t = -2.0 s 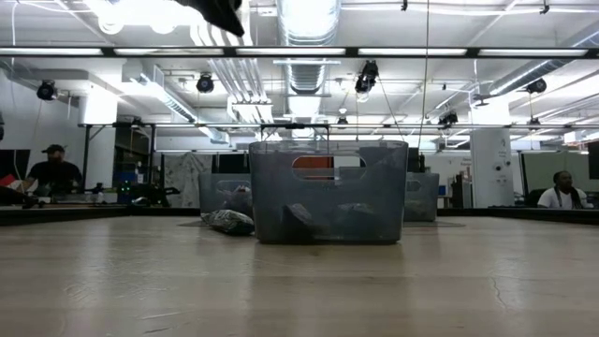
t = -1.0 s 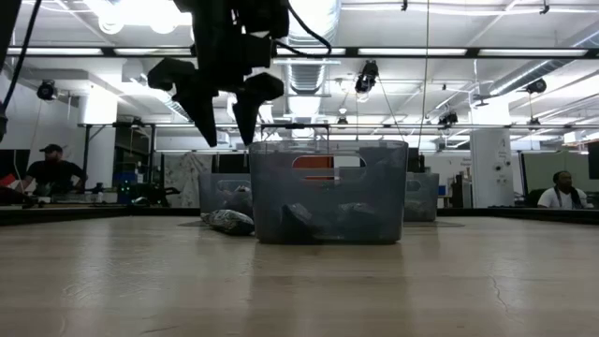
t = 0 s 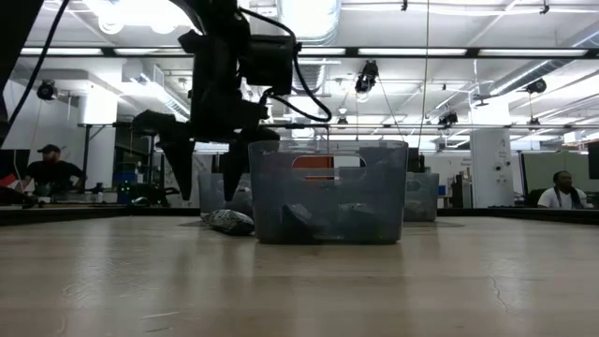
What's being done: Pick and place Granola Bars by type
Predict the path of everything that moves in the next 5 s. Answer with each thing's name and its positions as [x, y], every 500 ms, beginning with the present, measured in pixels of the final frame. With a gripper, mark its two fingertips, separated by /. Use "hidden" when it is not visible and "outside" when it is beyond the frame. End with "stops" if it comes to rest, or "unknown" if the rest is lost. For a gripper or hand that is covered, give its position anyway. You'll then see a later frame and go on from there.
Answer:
wrapped granola bar: [228, 222] [228, 222] [229, 222] [228, 222] [227, 222] [227, 222] [230, 222] [227, 222] [221, 222] [218, 222] [216, 222]
robot's left gripper: [222, 198]/[185, 197] [237, 205]/[201, 209] [236, 219]/[198, 225] [231, 222]/[193, 227] [223, 224]/[184, 227] [219, 223]/[184, 225] [228, 217]/[195, 220] [222, 217]/[189, 219] [204, 219]/[170, 217] [203, 219]/[170, 217] [203, 222]/[171, 222]

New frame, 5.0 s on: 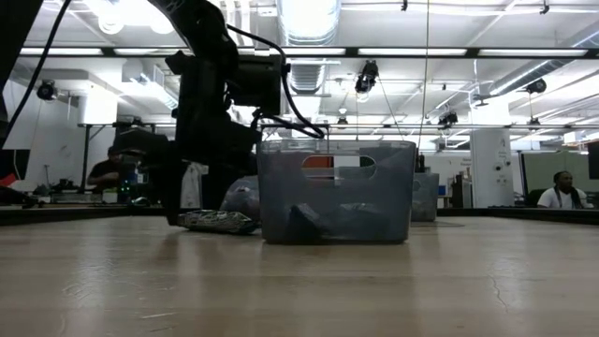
wrapped granola bar: [216, 222] [216, 222] [215, 222] [212, 221] [210, 221] [209, 221] [212, 210] [204, 194] [195, 162] [265, 86] [327, 42]
robot's left gripper: [203, 222]/[171, 222] [198, 224]/[172, 223] [198, 225]/[173, 224] [195, 225]/[177, 224] [192, 225]/[180, 224] [190, 225]/[178, 224] [191, 218]/[182, 217] [180, 200]/[171, 198] [168, 169]/[160, 167] [247, 98]/[242, 95] [309, 45]/[313, 35]

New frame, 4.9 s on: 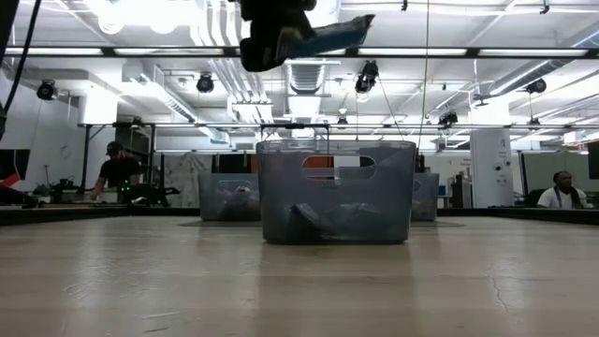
wrapped granola bar: [327, 38] [328, 56] [319, 102] [320, 104] [320, 125] [318, 172] [321, 214] [329, 223] stops
robot's left gripper: [303, 52]/[305, 43] [318, 61]/[326, 51] [312, 105]/[321, 98] [312, 108]/[321, 101] [322, 110]/[330, 102] [322, 113]/[341, 93] [327, 108]/[347, 84] [374, 37]/[374, 37] outside outside outside

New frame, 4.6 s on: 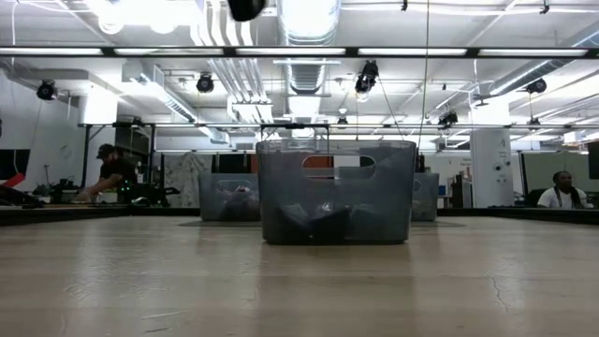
robot's left gripper: outside outside outside outside outside outside [164, 26]/[164, 26] [140, 24]/[140, 24] [132, 54]/[132, 54] [129, 57]/[129, 57] [126, 68]/[126, 68]
robot's right gripper: outside outside outside outside outside [456, 9]/[456, 9] [460, 27]/[460, 27] [473, 22]/[473, 22] [492, 34]/[492, 34] [480, 58]/[480, 58] [490, 35]/[490, 35]

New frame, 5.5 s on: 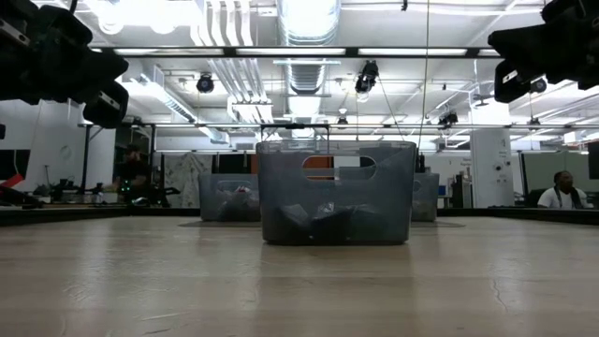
robot's right gripper: [488, 40]/[488, 40] [488, 58]/[488, 58] stops

